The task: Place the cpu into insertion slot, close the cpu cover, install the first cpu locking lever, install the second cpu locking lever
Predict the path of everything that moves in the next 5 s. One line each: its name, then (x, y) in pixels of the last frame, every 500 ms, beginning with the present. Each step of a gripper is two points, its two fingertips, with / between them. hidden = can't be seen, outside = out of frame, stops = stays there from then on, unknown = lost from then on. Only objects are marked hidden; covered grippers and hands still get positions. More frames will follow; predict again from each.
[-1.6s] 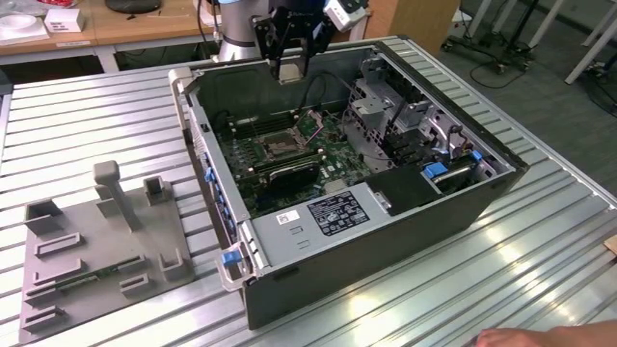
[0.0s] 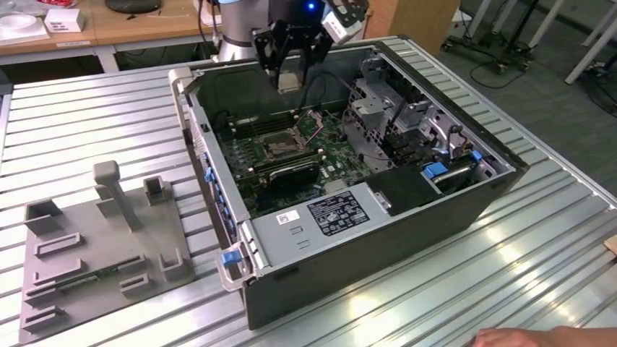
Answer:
silver CPU chip: (288, 82) (288, 84) (288, 85) (288, 87) (287, 89) (287, 91) (287, 94) stops
gripper: (299, 89)/(276, 93) (298, 91)/(276, 95) (298, 91)/(276, 95) (298, 92)/(276, 96) (298, 95)/(275, 99) (298, 97)/(275, 102) (297, 100)/(275, 104) stops

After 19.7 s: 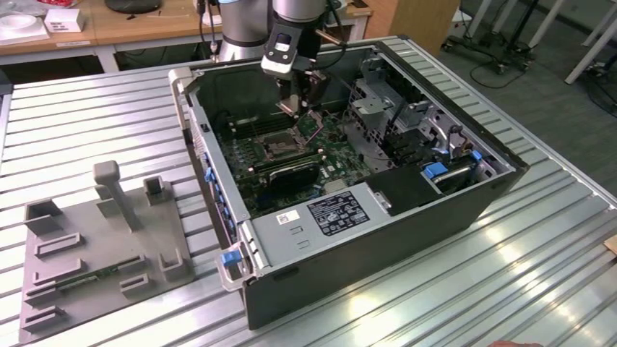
silver CPU chip: (290, 106) (290, 107) (289, 107) (289, 108) (288, 109) (287, 111) (286, 113) (285, 115) (284, 117) (284, 119) (282, 121)
gripper: (304, 119)/(288, 106) (301, 120)/(286, 107) (301, 120)/(286, 107) (300, 122)/(288, 108) (299, 123)/(288, 108) (298, 124)/(287, 109) (297, 126)/(287, 111) (295, 129)/(286, 114) (295, 130)/(285, 116) (294, 132)/(284, 117) (294, 135)/(284, 120)

